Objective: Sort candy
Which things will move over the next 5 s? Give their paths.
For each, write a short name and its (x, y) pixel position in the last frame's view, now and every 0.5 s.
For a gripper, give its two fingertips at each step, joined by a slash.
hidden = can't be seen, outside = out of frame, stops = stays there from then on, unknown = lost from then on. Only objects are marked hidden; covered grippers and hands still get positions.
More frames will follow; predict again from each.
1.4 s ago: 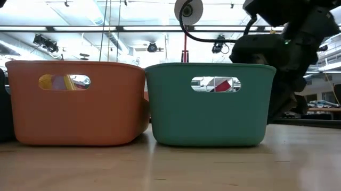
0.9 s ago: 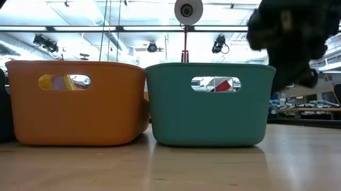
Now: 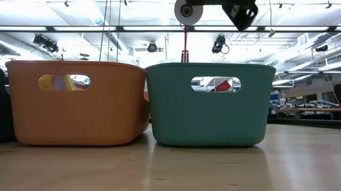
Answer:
robot's right gripper: (191, 0)/(191, 0) (169, 20)/(169, 20) (172, 51)/(172, 51) (167, 66)/(167, 66) (166, 60)/(166, 60) outside outside outside outside outside outside

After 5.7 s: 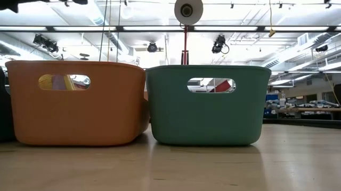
robot's left gripper: outside outside (82, 5)/(82, 5) outside (73, 17)/(73, 17) (79, 43)/(79, 43) (82, 47)/(82, 47) stops
robot's right gripper: outside outside outside (278, 3)/(278, 3) (273, 21)/(273, 21) (278, 34)/(278, 34) (276, 41)/(276, 41) stops

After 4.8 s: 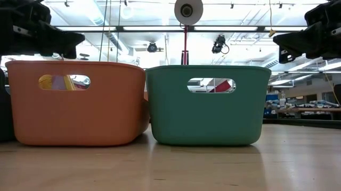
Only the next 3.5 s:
robot's left gripper: (83, 39)/(83, 39) (83, 49)/(82, 49) stops

